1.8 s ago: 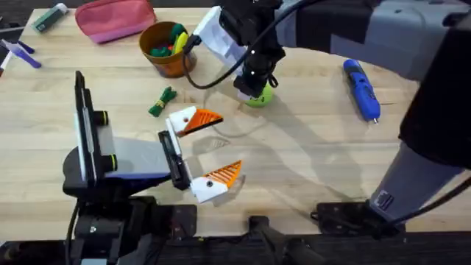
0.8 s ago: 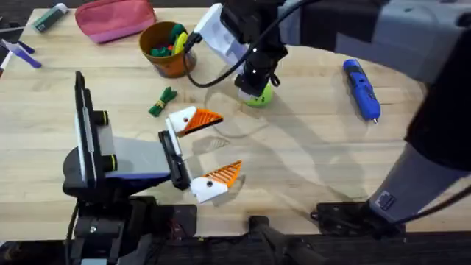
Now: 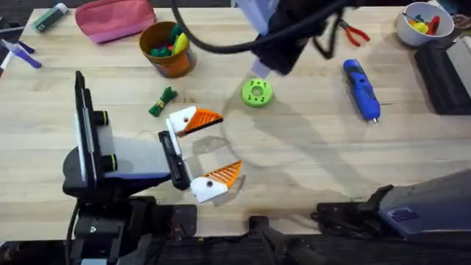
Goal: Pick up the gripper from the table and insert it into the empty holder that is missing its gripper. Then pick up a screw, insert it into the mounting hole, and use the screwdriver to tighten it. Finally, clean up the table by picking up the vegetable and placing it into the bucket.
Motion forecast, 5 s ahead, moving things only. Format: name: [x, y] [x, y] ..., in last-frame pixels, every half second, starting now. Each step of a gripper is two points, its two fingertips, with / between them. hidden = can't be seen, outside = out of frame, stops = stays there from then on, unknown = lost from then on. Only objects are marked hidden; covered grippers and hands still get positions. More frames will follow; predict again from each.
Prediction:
robot's right gripper: [262, 68]/[262, 68] [258, 85]/[258, 85] [237, 83]/[237, 83] [194, 105]/[194, 105] [182, 110]/[182, 110] [182, 112]/[182, 112] [182, 113]/[182, 113] stops

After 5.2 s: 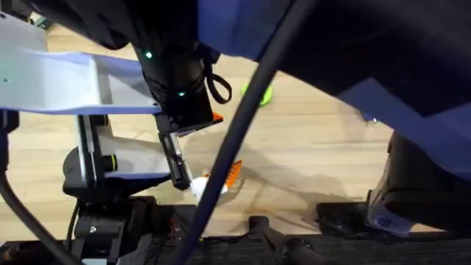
small black screw: hidden hidden hidden hidden hidden hidden [186, 120] [186, 120] [186, 120] [189, 129] [192, 138]
robot's left gripper: [225, 121]/[243, 161] [225, 121]/[243, 161] [225, 121]/[242, 161] [225, 121]/[242, 161] [225, 121]/[243, 161] [225, 122]/[243, 162] [225, 122]/[243, 162] [225, 122]/[243, 162] [225, 122]/[243, 162] [225, 122]/[243, 162] [233, 141]/[233, 141]
robot's right gripper: [183, 117]/[183, 117] [183, 117]/[183, 117] [184, 118]/[184, 118] [182, 118]/[182, 118] [182, 119]/[182, 119] [186, 140]/[179, 92] [195, 87]/[223, 42] [267, 89]/[307, 62] [335, 96]/[380, 92] [343, 87]/[388, 88] [355, 71]/[404, 73]

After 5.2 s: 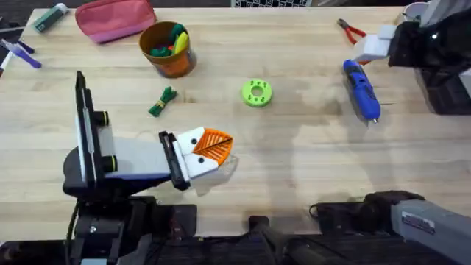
blue electric screwdriver: [362, 90] [362, 90] [362, 90] [362, 90] [362, 90] [358, 83] [352, 75] [347, 58] [342, 36] [303, 40] [255, 45]
robot's right gripper: [367, 59]/[416, 64] [358, 67]/[398, 63] [355, 76]/[391, 68] [347, 85]/[379, 77] [344, 84]/[374, 78] [360, 81]/[361, 81] [354, 77]/[354, 77] [343, 27]/[343, 27] outside outside outside

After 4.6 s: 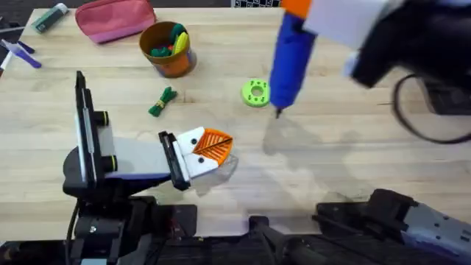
blue electric screwdriver: [294, 43] [246, 46] [166, 60] [152, 65] [138, 70] [137, 76] [145, 83] [149, 87] [149, 88] [182, 72] [238, 44]
robot's right gripper: outside outside [149, 49]/[149, 49] [138, 92]/[138, 92] [121, 83]/[121, 83] [141, 87]/[141, 87] [142, 91]/[142, 91] [142, 92]/[142, 92] [142, 93]/[142, 93] [141, 80]/[141, 80] [168, 12]/[168, 12]

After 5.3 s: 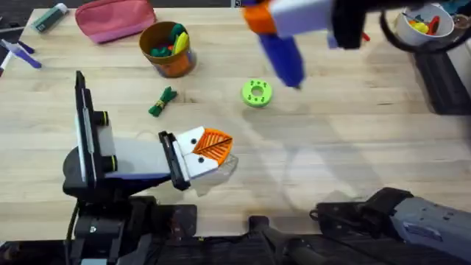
small black screw: [194, 141] [194, 141] [194, 141] [194, 141] [172, 125] [150, 109] [133, 96] hidden hidden hidden hidden
blue electric screwdriver: [271, 28] [286, 48] [301, 69] [316, 89] stops
robot's left gripper: [233, 141]/[233, 141] [233, 141]/[233, 141] [233, 141]/[233, 141] [233, 141]/[233, 141] [233, 139]/[234, 142] [220, 114]/[241, 152] [165, 83]/[206, 105] [118, 75]/[165, 84] [128, 79]/[164, 95] [141, 93]/[169, 106] [157, 101]/[157, 101]
robot's right gripper: [252, 3]/[252, 3] [302, 65]/[302, 65] [308, 81]/[308, 81] [304, 98]/[313, 73] [305, 74]/[324, 45] [324, 41]/[366, 26] [337, 75]/[380, 62] [325, 100]/[363, 92] stops

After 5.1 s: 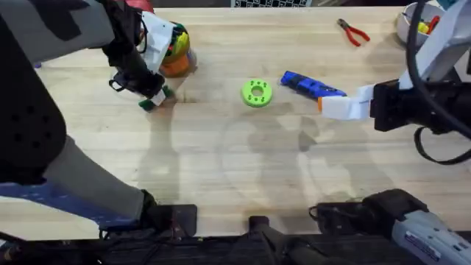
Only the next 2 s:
green toy vegetable bundle: [157, 98] [138, 47] [142, 24] [157, 24] [161, 29]
robot's left gripper: [157, 101]/[157, 101] [138, 59]/[138, 59] [141, 28]/[141, 28] [157, 31]/[157, 31] [131, 37]/[169, 39]

